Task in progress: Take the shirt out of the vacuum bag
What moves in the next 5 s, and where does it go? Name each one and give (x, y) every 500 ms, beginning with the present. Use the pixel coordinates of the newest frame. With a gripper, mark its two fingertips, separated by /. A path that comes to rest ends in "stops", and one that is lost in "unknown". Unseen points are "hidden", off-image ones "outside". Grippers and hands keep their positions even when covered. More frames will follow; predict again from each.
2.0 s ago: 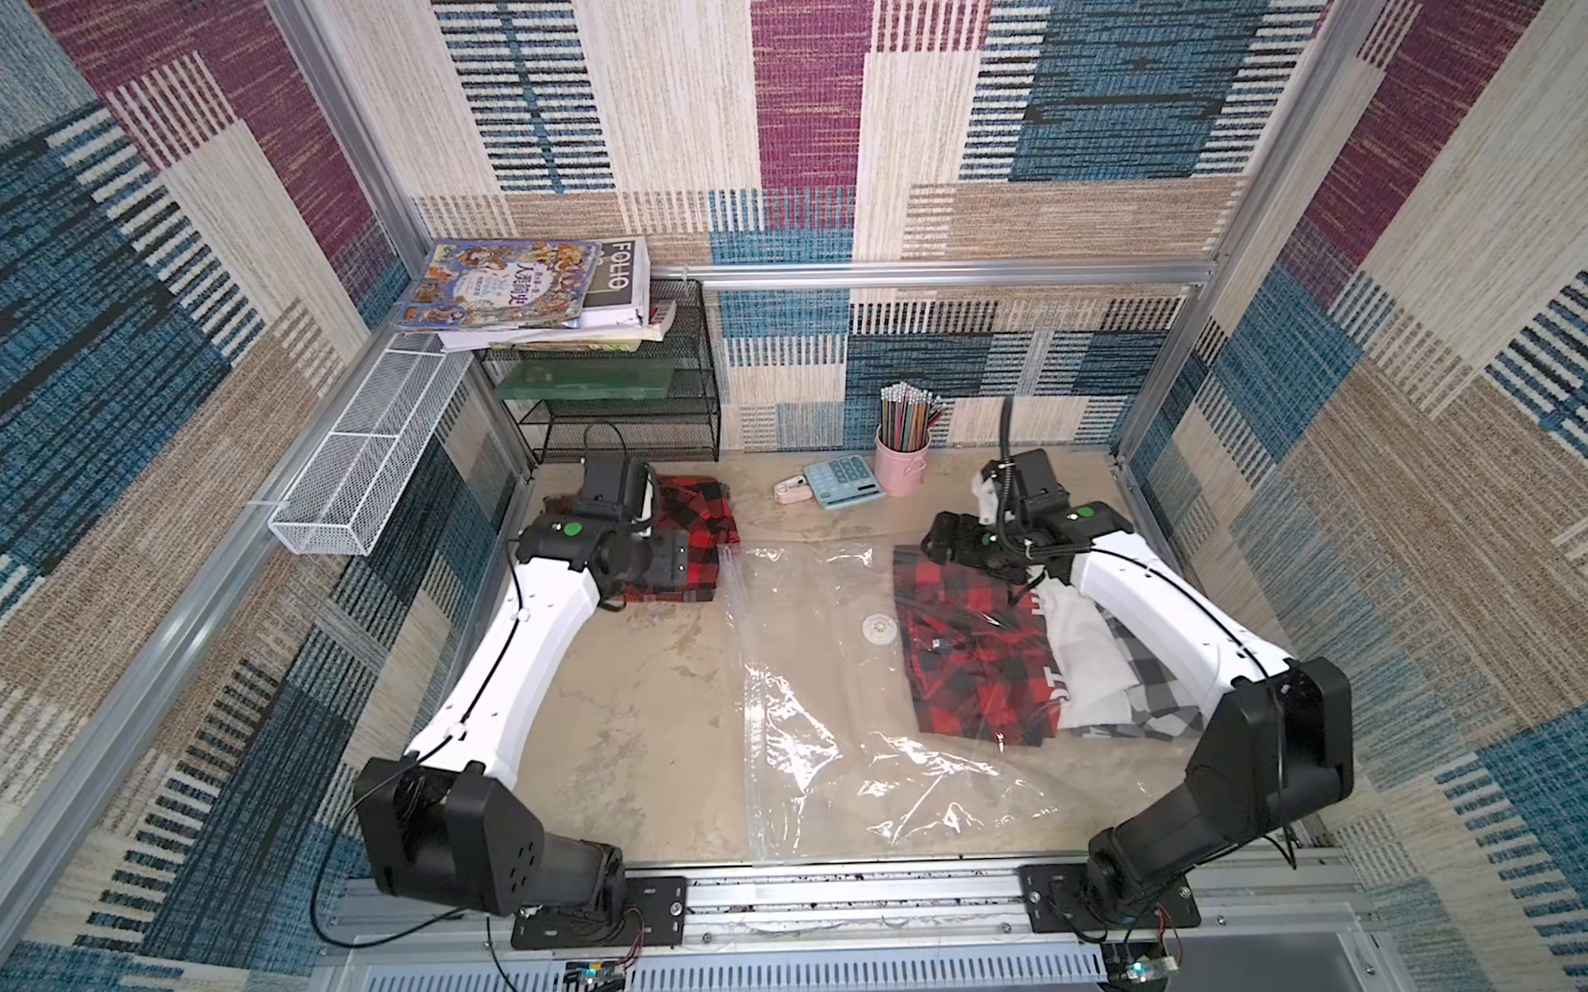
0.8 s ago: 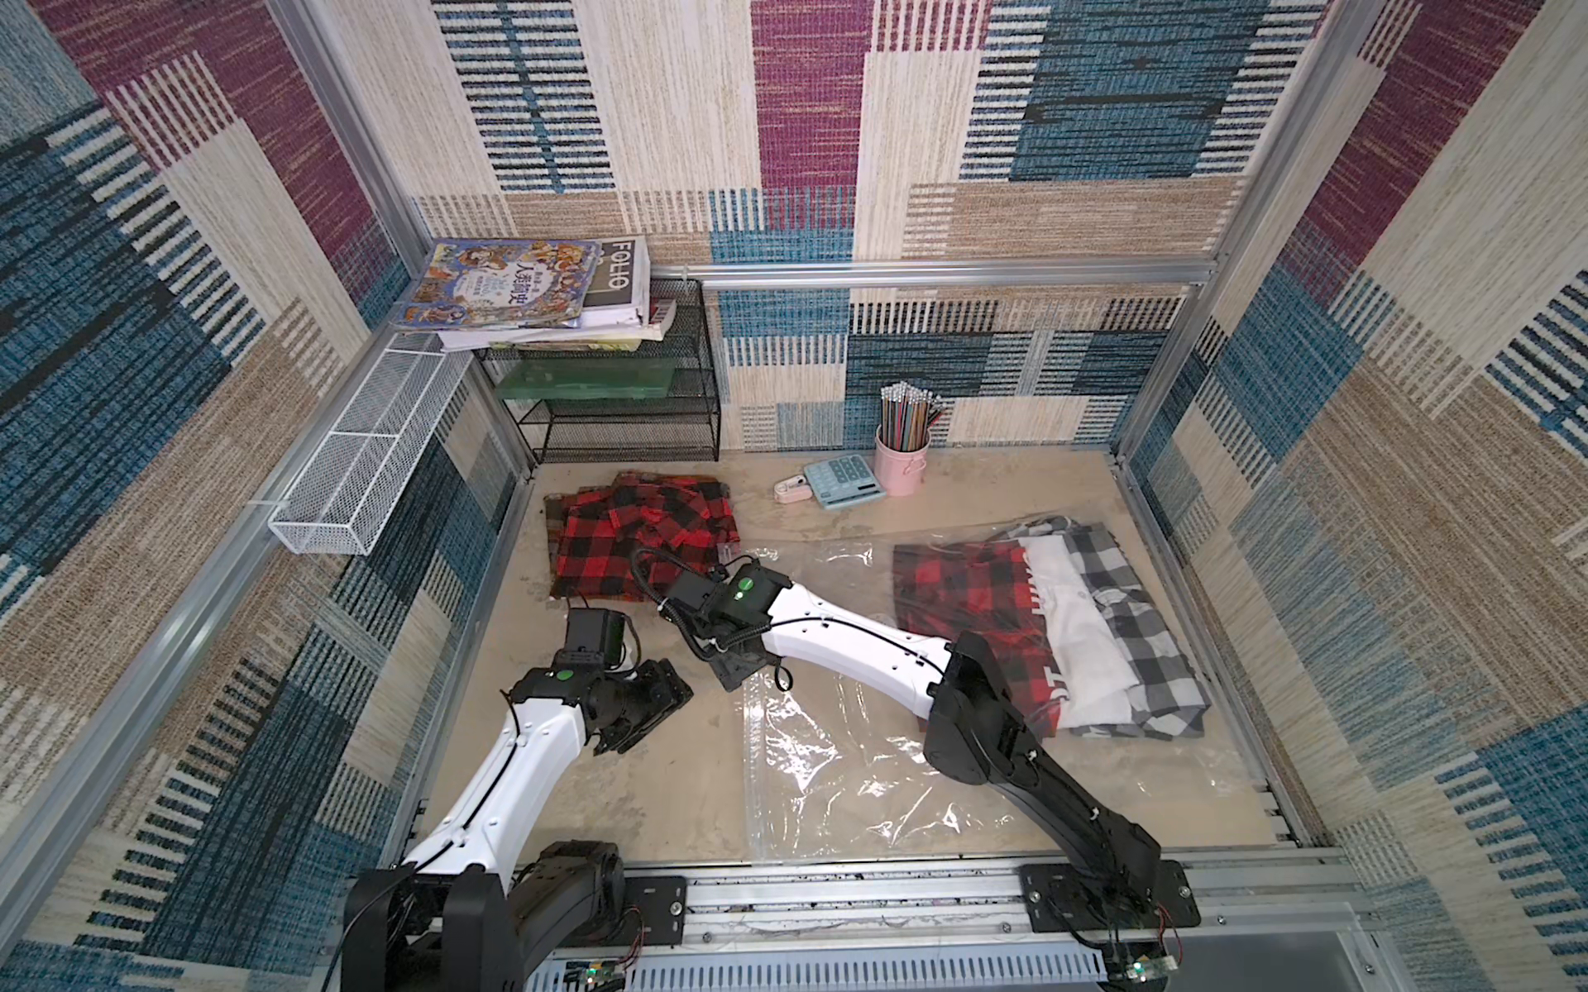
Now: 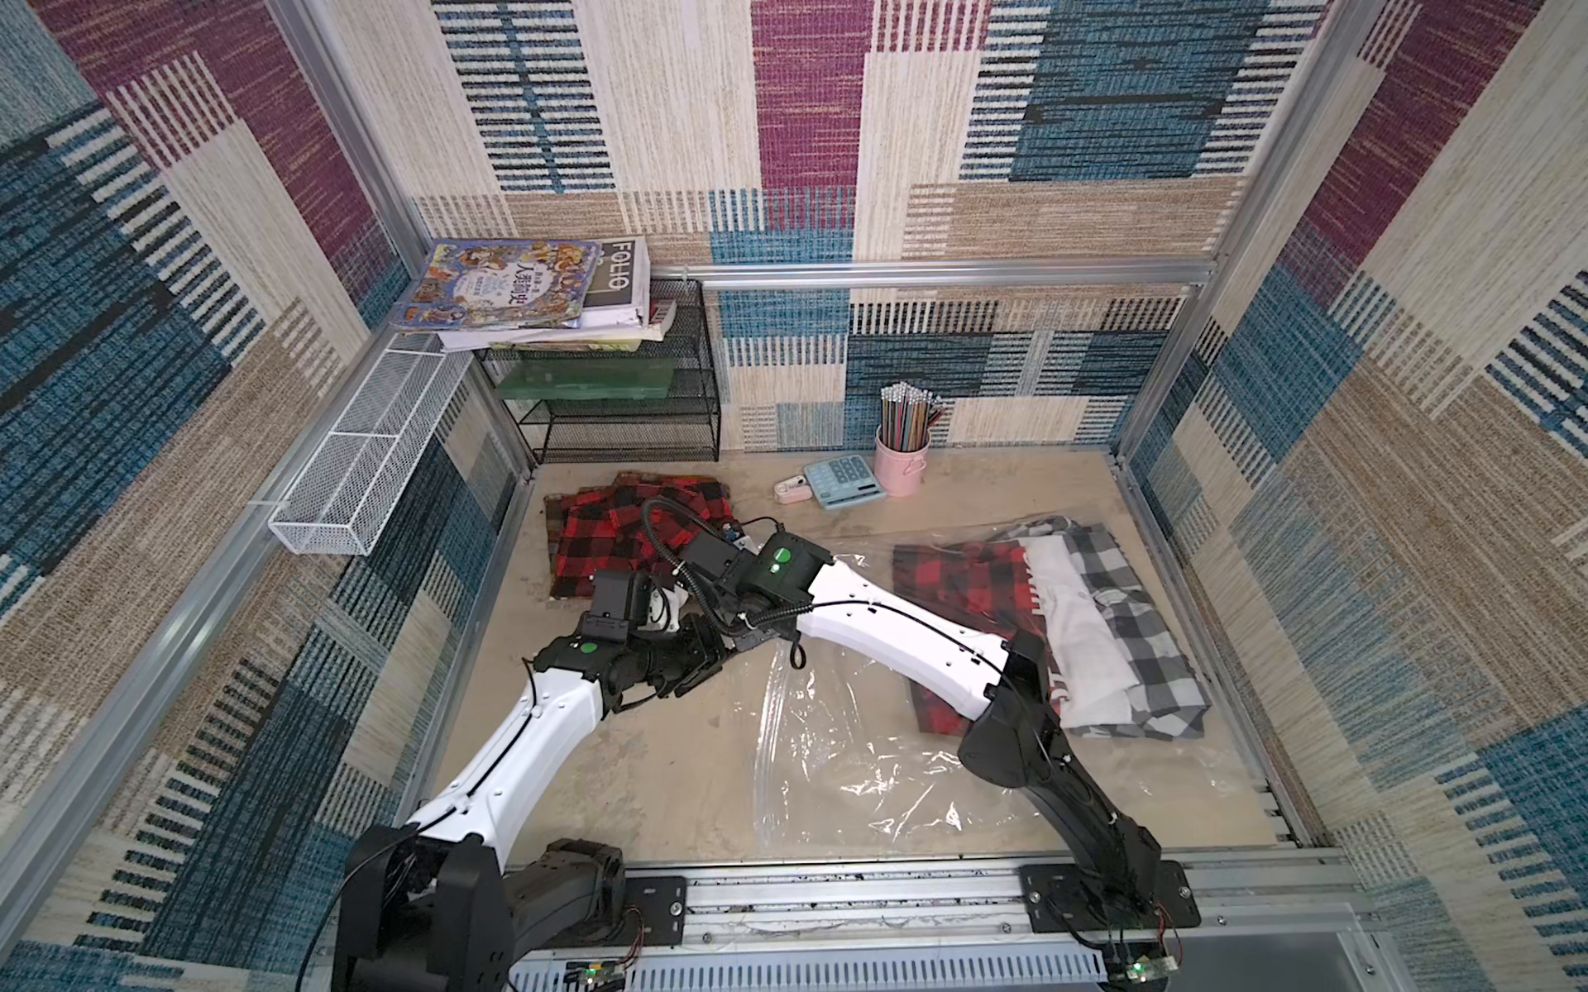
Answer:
robot's left gripper: (721, 665)/(747, 643) (777, 671)/(801, 646) (819, 660)/(848, 632) (835, 661)/(864, 633) (848, 662)/(877, 634) (842, 677)/(871, 653) (827, 698)/(858, 674) (819, 711)/(850, 690) (805, 720)/(836, 700) (801, 726)/(831, 711) (806, 733)/(835, 718)
robot's right gripper: (767, 611)/(775, 608) (757, 615)/(762, 613) (755, 620)/(760, 618) (763, 624)/(767, 622) (770, 626)/(777, 624) (746, 610)/(753, 608) (743, 603)/(751, 601) (754, 590)/(793, 585) (779, 564)/(830, 564) (748, 613)/(796, 605) (752, 627)/(798, 617)

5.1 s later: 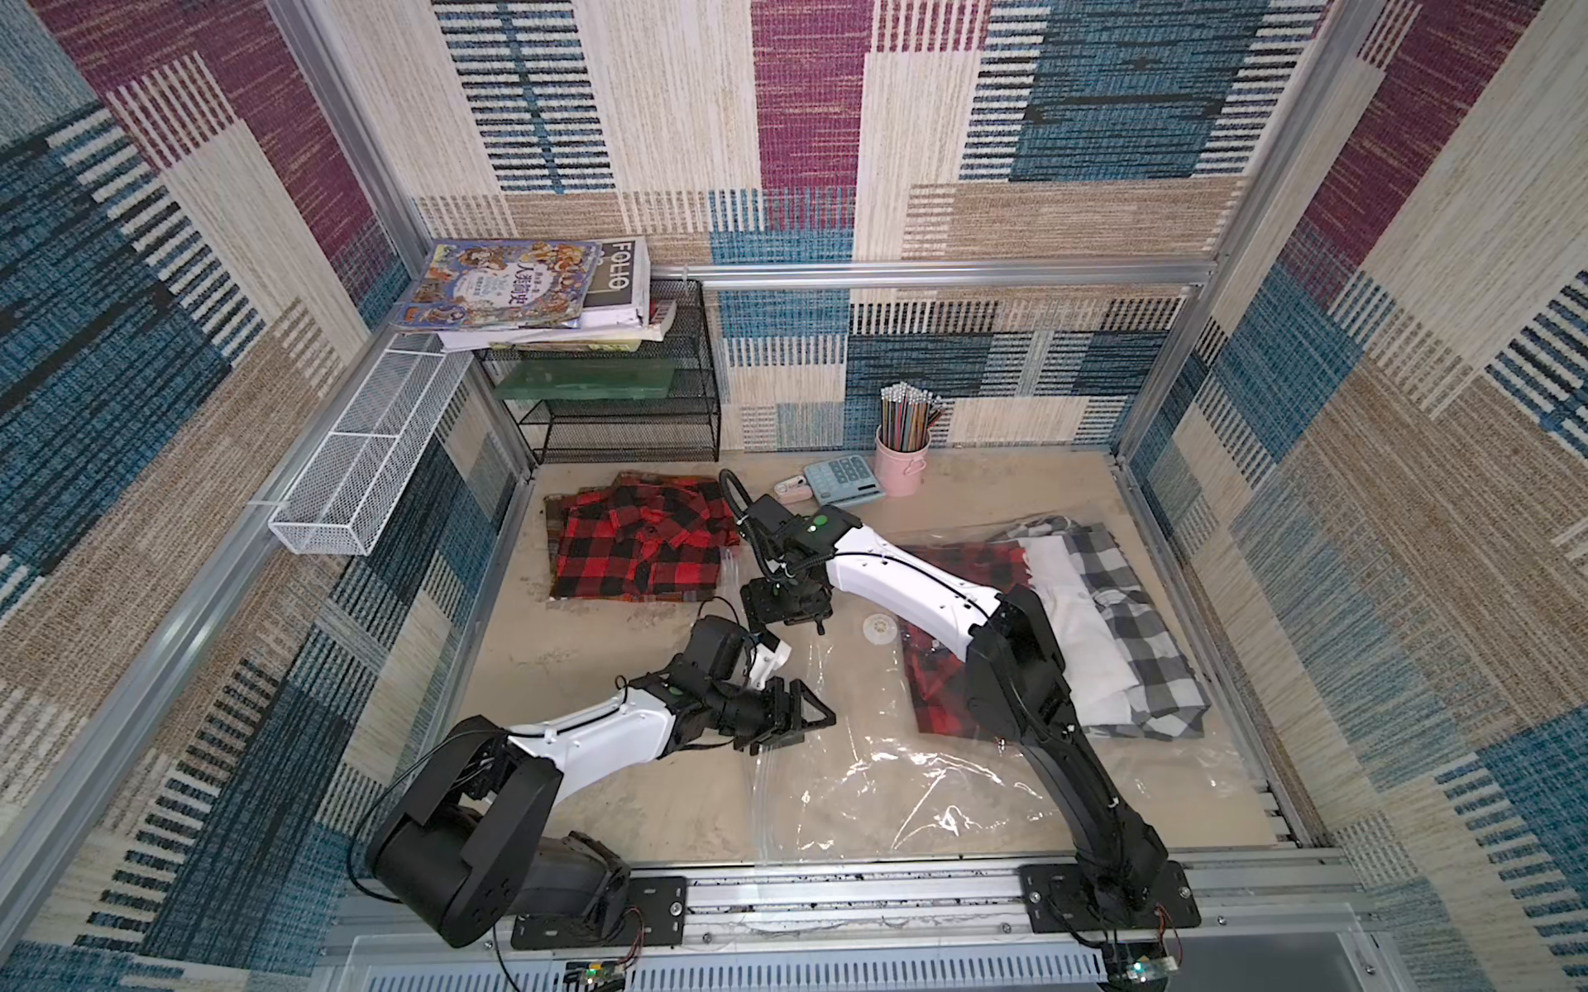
robot's left gripper: (806, 735)/(834, 720) (813, 728)/(840, 716) (796, 709)/(828, 695) (799, 717)/(825, 708) (796, 723)/(821, 716) (790, 717)/(817, 711) (742, 687)/(772, 674) (752, 635)/(781, 624) (774, 634)/(790, 630) (804, 654)/(819, 648) (815, 666)/(842, 653)
robot's right gripper: (752, 629)/(795, 620) (781, 611)/(782, 610) (804, 572)/(805, 572) (753, 606)/(797, 598) (742, 636)/(783, 624) (789, 603)/(790, 603) (798, 572)/(799, 572) (792, 576)/(793, 576) (791, 575)/(793, 575) (787, 571)/(788, 571) (778, 568)/(779, 568)

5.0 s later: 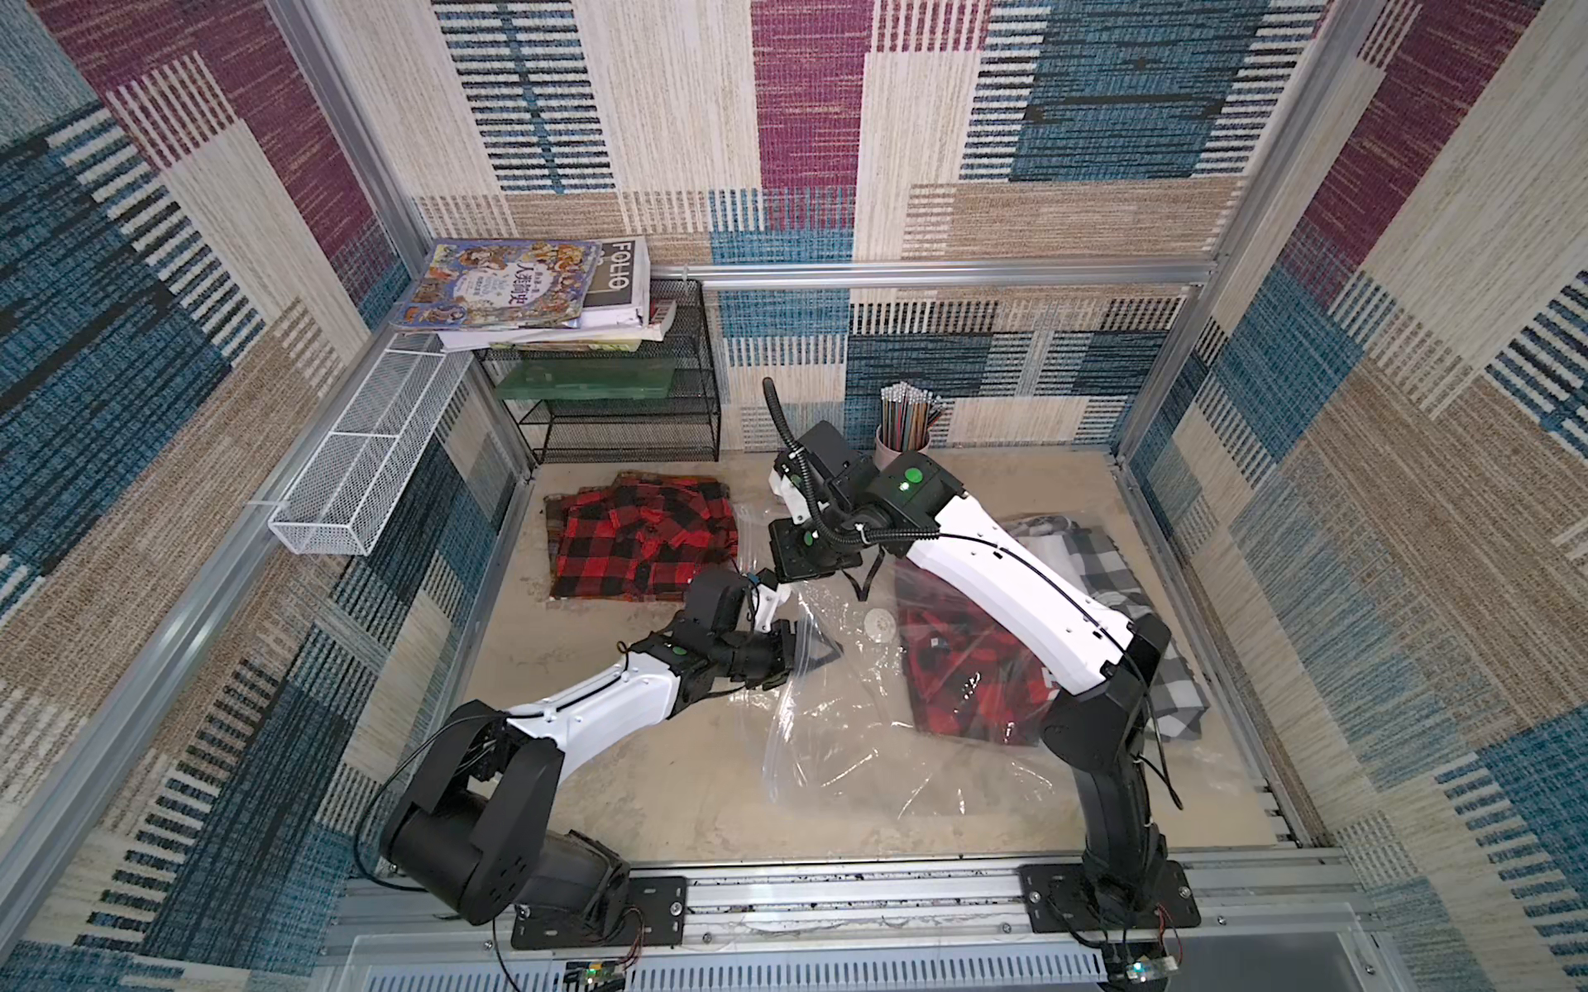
red and black plaid shirt: (973, 642) (967, 649) (962, 655) (961, 657) (961, 654) (964, 651) (965, 650) (960, 650) (934, 651) (868, 645) (816, 635)
robot's left gripper: (815, 666)/(842, 653) (845, 674)/(874, 660) (859, 675)/(889, 661) (873, 669)/(905, 655) (888, 686)/(922, 674) (902, 683)/(938, 673) (917, 674)/(929, 671) (921, 663)/(925, 663) (902, 652)/(906, 652) (832, 627)/(836, 626) (784, 622)/(787, 620)
robot's right gripper: (778, 568)/(779, 568) (757, 569)/(758, 568) (742, 563)/(799, 556) (881, 523)/(939, 534) (986, 584)/(1042, 614) (999, 608)/(1048, 639) (1002, 622)/(1048, 651) (1006, 628)/(1051, 658) (1009, 627)/(1058, 659) (1013, 622)/(1066, 655) (970, 566)/(1024, 575)

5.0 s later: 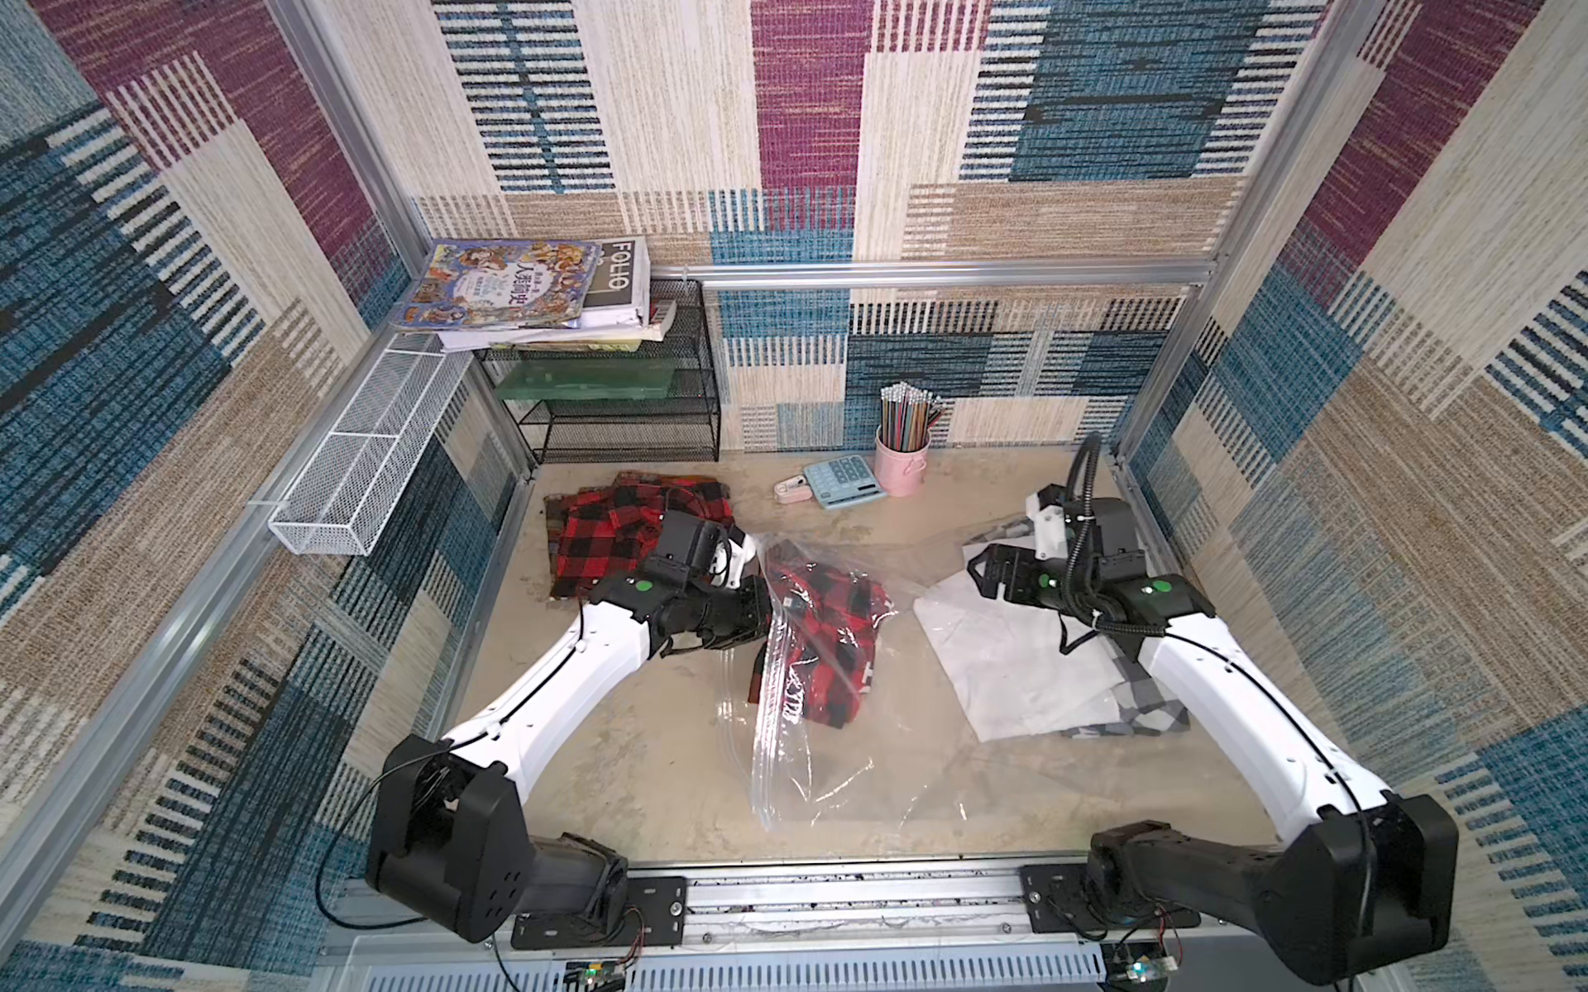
red and black plaid shirt: (816, 635) (779, 632) (730, 637) (682, 660) (639, 679) (618, 681) (626, 679) (633, 676) (641, 674) (649, 682) (646, 704)
clear plastic vacuum bag: (965, 675) (955, 680) (948, 687) (945, 688) (945, 690) (945, 692) (945, 692) (945, 692) (945, 692) (948, 697) (953, 704)
robot's left gripper: (784, 622)/(787, 620) (744, 616)/(747, 614) (689, 620)/(693, 618) (651, 653)/(654, 650) (588, 691)/(591, 687) (578, 696)/(580, 692) (590, 697)/(593, 692) (593, 694)/(596, 689) (604, 681)/(606, 677) (639, 682)/(643, 679) (610, 733)/(638, 702)
robot's right gripper: (970, 566)/(1024, 575) (856, 600)/(909, 589) (863, 608)/(918, 602) (882, 606)/(937, 604) (893, 602)/(947, 601) (899, 597)/(954, 598) (903, 595)/(958, 597) (906, 594)/(961, 596) (910, 594)/(964, 596) (903, 576)/(957, 576) (900, 571)/(952, 570)

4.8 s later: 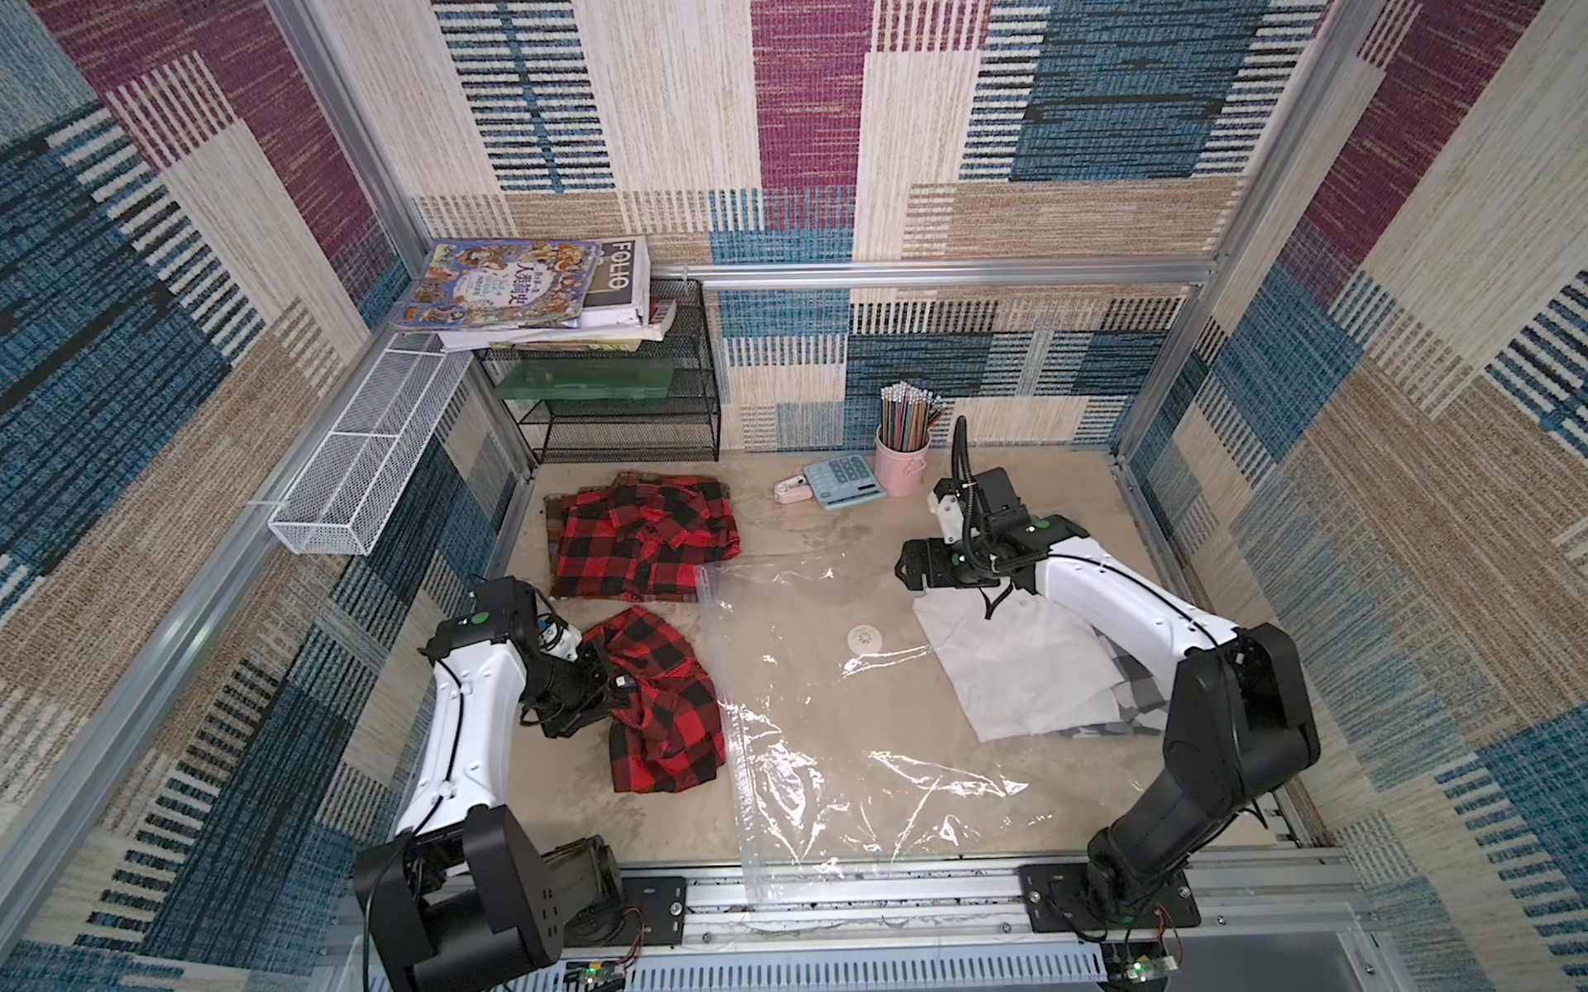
red and black plaid shirt: (655, 697) (633, 714) (623, 712) (623, 712) (623, 712) (623, 712) (617, 709) (611, 707) (605, 704) (601, 673) (614, 640)
robot's left gripper: (625, 705)/(629, 701) (579, 731)/(624, 668) (516, 698)/(543, 629) (520, 684)/(544, 622) (525, 726)/(561, 667) (545, 716)/(574, 673) (548, 669)/(550, 666) (560, 635)/(562, 633) (558, 642)/(561, 641) (580, 591)/(583, 590) (621, 562)/(623, 562)
robot's right gripper: (898, 570)/(950, 569) (901, 573)/(953, 571) (897, 575)/(948, 571) (873, 579)/(922, 572) (863, 572)/(912, 564) (857, 569)/(906, 560) stops

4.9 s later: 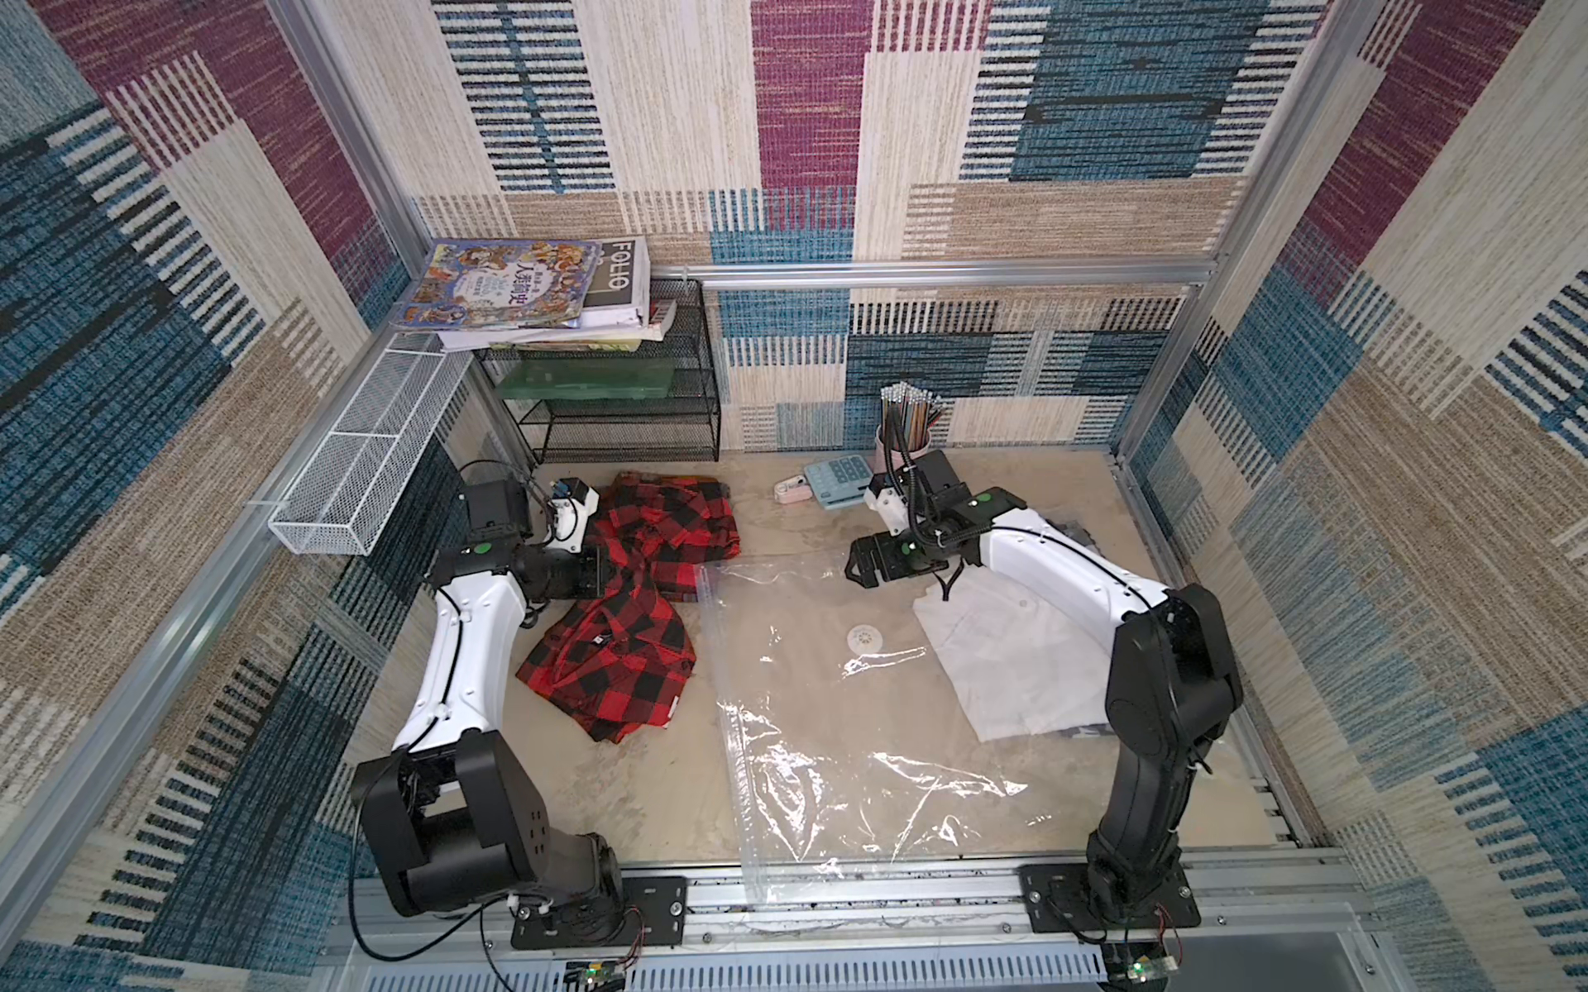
red and black plaid shirt: (610, 645) (626, 622) (636, 599) (638, 587) (638, 585) (638, 585) (638, 585) (640, 585) (638, 587) (634, 578) (627, 567)
robot's left gripper: (613, 569)/(615, 569) (646, 553)/(648, 553) (654, 524)/(656, 525) (659, 506)/(664, 507) (581, 508)/(632, 489) (566, 652)/(595, 599) (560, 639)/(592, 592) (594, 621)/(623, 590) (611, 615)/(614, 612) (587, 588)/(590, 586) (565, 550)/(568, 548)
robot's right gripper: (848, 573)/(897, 562) (846, 573)/(895, 562) (847, 579)/(896, 568) (847, 583)/(896, 572) (848, 581)/(897, 570) (848, 582)/(896, 570) (846, 582)/(894, 570) (839, 579)/(887, 567) (822, 588)/(870, 574) (808, 590)/(856, 575) (748, 584)/(784, 565)

